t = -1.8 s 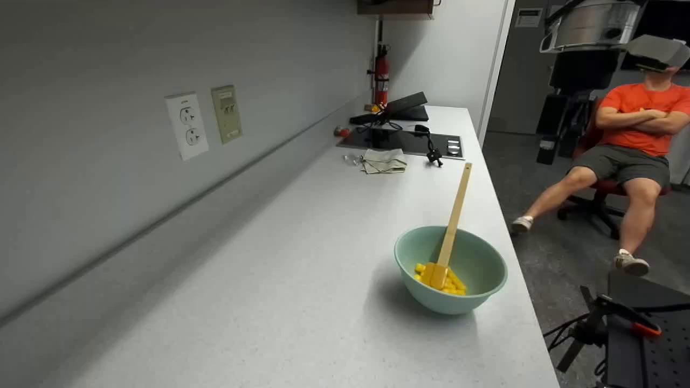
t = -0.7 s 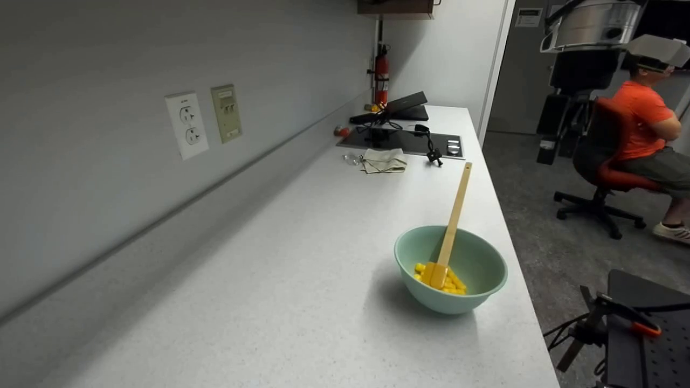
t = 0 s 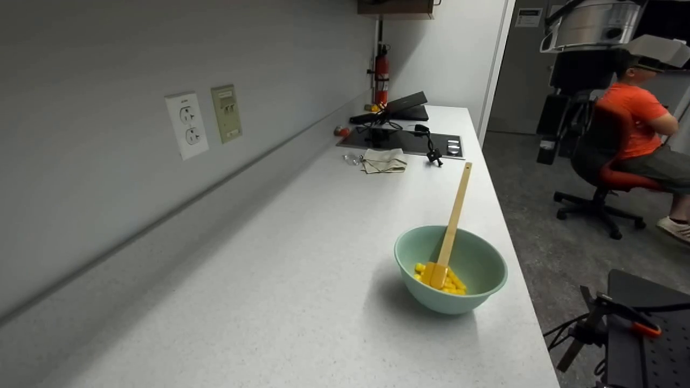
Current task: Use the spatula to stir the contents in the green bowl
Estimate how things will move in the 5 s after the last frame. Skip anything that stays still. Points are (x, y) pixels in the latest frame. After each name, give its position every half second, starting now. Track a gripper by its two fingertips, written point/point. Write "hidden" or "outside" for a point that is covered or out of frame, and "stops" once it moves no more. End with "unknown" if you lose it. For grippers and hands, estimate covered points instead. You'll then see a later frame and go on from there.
gripper: (566, 157)/(546, 164) (566, 157)/(546, 164) (566, 157)/(546, 164) (566, 157)/(546, 164) (566, 157)/(546, 164) (559, 155)/(539, 161) (535, 153)/(513, 160) (512, 154)/(490, 161) (493, 158)/(469, 163) (490, 161)/(463, 165) (490, 163)/(464, 168)

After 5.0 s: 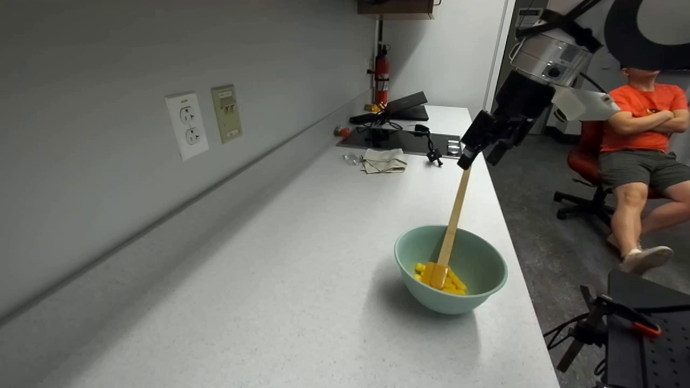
yellow spatula with wooden handle: (450, 236) (450, 236) (450, 236) (450, 236) (450, 236) (450, 236) (481, 246) (493, 248) (479, 238) (464, 219) (452, 217)
green bowl: (450, 268) (450, 268) (450, 268) (450, 268) (450, 268) (450, 268) (496, 282) (527, 289) (532, 288) (510, 278) (494, 269)
yellow toy fries: (440, 280) (440, 280) (440, 280) (440, 280) (440, 280) (440, 280) (480, 295) (509, 302) (517, 301) (497, 290) (484, 280)
gripper: (490, 163)/(464, 168) (481, 178)/(452, 179) (470, 175)/(436, 170) (473, 169)/(437, 162) (479, 179)/(441, 173) (485, 182)/(449, 179) (474, 185)/(460, 184) (460, 182)/(456, 181) (441, 170)/(438, 170) (430, 152)/(427, 152) (417, 145)/(415, 145)

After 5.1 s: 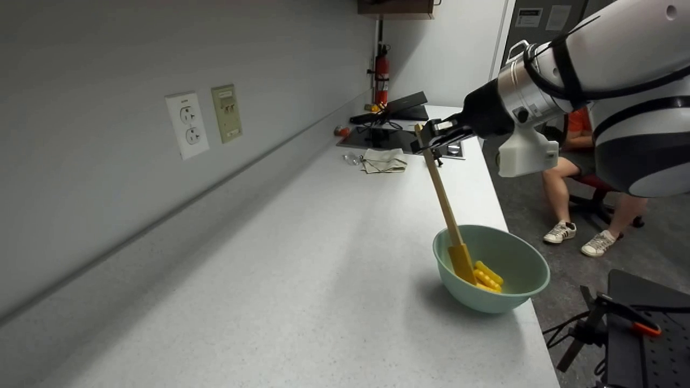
yellow spatula with wooden handle: (448, 217) (447, 224) (436, 210) (453, 231) (452, 233) (436, 216) (446, 232) (441, 227) (436, 207) (443, 215) (447, 224)
gripper: (416, 151)/(413, 151) (408, 166)/(406, 167) (396, 143)/(394, 144) (403, 175)/(401, 176) (395, 183)/(393, 184) (385, 152)/(383, 153) (391, 178)/(389, 179) (387, 170)/(385, 171) (390, 140)/(388, 141) (394, 147)/(393, 148) (398, 165)/(397, 166)

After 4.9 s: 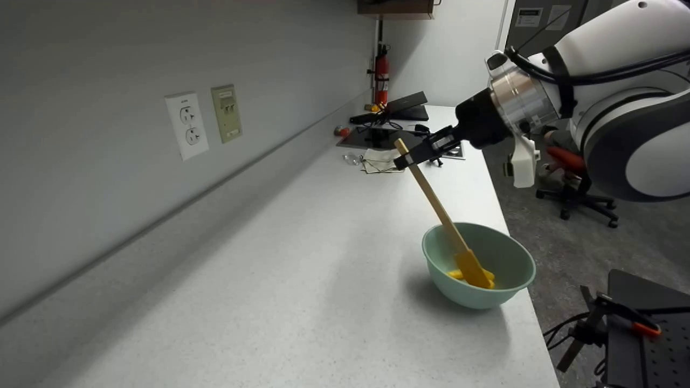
yellow spatula with wooden handle: (447, 224) (442, 221) (437, 221) (435, 222) (442, 229) (440, 231) (424, 220) (419, 217) (423, 222) (417, 222) (407, 214)
green bowl: (478, 265) (478, 265) (478, 265) (478, 265) (478, 265) (478, 265) (463, 265) (453, 263) stops
yellow toy fries: (471, 278) (470, 277) (468, 277) (468, 277) (472, 277) (472, 278) (455, 279) (446, 277) stops
gripper: (399, 165)/(397, 166) (394, 160)/(393, 161) (390, 160)/(389, 160) (385, 162)/(383, 163) (387, 176)/(385, 177) (388, 178)/(386, 178) (382, 160)/(380, 160) (376, 156)/(374, 156) (377, 164)/(375, 165) (375, 166)/(373, 166) (369, 151)/(367, 151)

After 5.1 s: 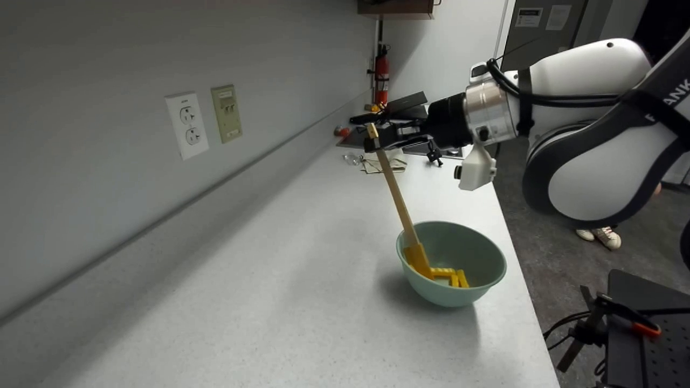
green bowl: (451, 263) (451, 263) (449, 265) (448, 268) (446, 269) (446, 269) (446, 269) (444, 269) (443, 269) (440, 270) (436, 273)
yellow toy fries: (447, 278) (447, 278) (446, 280) (444, 283) (443, 285) (443, 285) (444, 284) (445, 283) (442, 283) (438, 285) (433, 288)

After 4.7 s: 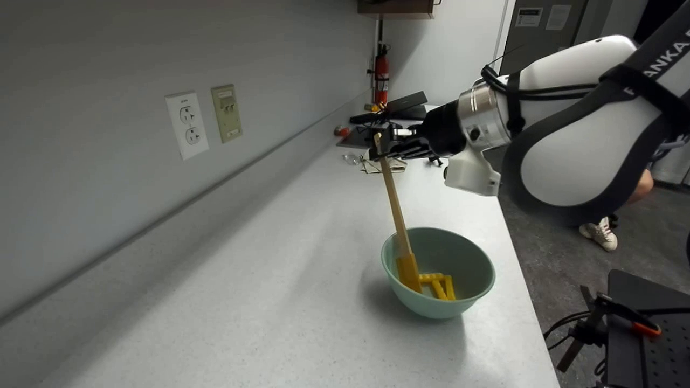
yellow spatula with wooden handle: (399, 222) (393, 218) (399, 217) (405, 216) (405, 219) (397, 220) (403, 224) (422, 231) (422, 230) (416, 230) (416, 235)
gripper: (373, 157)/(371, 157) (359, 147)/(357, 147) (362, 141)/(360, 142) (371, 149)/(369, 149) (374, 151)/(372, 151) (368, 151)/(366, 151) (364, 148)/(362, 147) (377, 173)/(375, 173) (373, 164)/(371, 164) (371, 162)/(369, 162) (372, 172)/(369, 172)

